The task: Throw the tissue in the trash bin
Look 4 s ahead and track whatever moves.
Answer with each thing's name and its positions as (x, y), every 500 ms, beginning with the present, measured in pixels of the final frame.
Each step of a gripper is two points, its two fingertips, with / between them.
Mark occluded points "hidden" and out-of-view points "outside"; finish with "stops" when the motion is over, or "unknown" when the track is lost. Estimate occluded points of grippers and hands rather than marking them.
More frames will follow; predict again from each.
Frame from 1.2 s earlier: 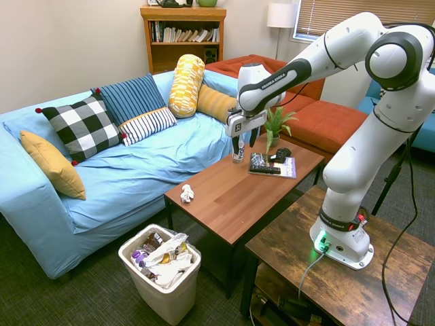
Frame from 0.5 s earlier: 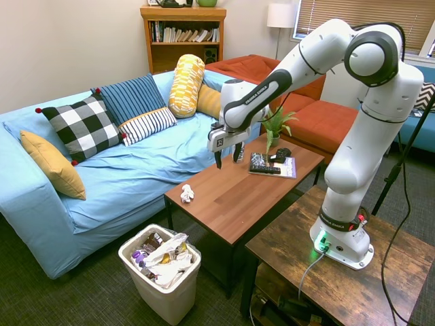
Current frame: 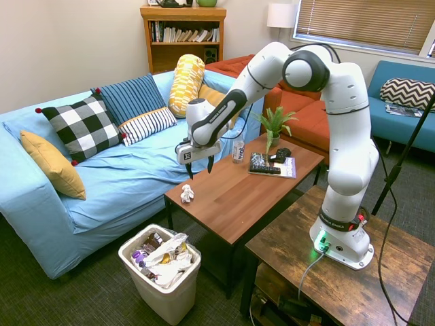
crumpled white tissue: (187, 194) (187, 194) (186, 193) (185, 193) (188, 193) (190, 194) (168, 206) (158, 226) (155, 230)
robot gripper: (192, 179)/(209, 173) (186, 188)/(202, 181) (181, 195)/(197, 188) (181, 198)/(195, 192) (184, 197)/(193, 193) (186, 195)/(190, 192) (166, 209)/(171, 206) (156, 229)/(159, 226) (154, 233)/(157, 230)

